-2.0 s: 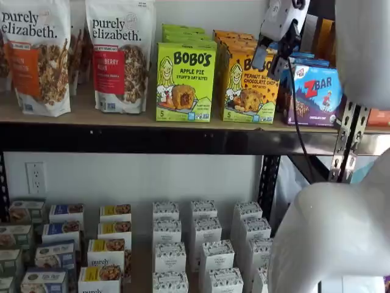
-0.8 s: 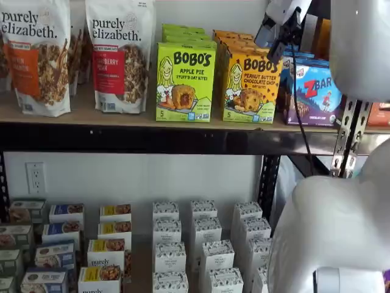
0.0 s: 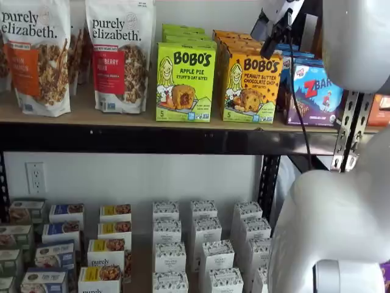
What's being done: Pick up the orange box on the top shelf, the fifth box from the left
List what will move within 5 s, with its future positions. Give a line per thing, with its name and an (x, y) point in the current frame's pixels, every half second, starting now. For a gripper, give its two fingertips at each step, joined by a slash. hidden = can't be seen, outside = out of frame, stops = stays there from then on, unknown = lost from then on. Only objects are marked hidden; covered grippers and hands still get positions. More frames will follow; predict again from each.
robot gripper: (256, 39)/(266, 57) (260, 45)/(271, 63) (264, 52)/(277, 69) (259, 55)/(271, 74) (256, 58)/(267, 77) (256, 59)/(266, 78) (258, 59)/(268, 78) (259, 59)/(270, 79) (260, 60)/(270, 79) (259, 61)/(268, 80) (259, 61)/(267, 80)

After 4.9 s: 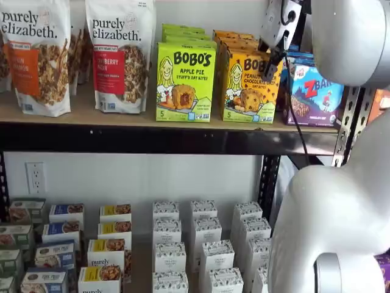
orange Bobo's oat bites box: (251, 85) (251, 85) (251, 85) (251, 85) (251, 85) (251, 85) (252, 86) (252, 86) (253, 86) (256, 89) (261, 95)
robot gripper: (259, 61)/(267, 80) (259, 62)/(267, 81) (259, 62)/(268, 82) (259, 63)/(267, 82) (259, 64)/(266, 82) (260, 67)/(265, 81) (261, 69)/(265, 81) (262, 70)/(264, 80) (263, 69)/(265, 79) (266, 71)/(269, 82) (270, 77)/(274, 88)

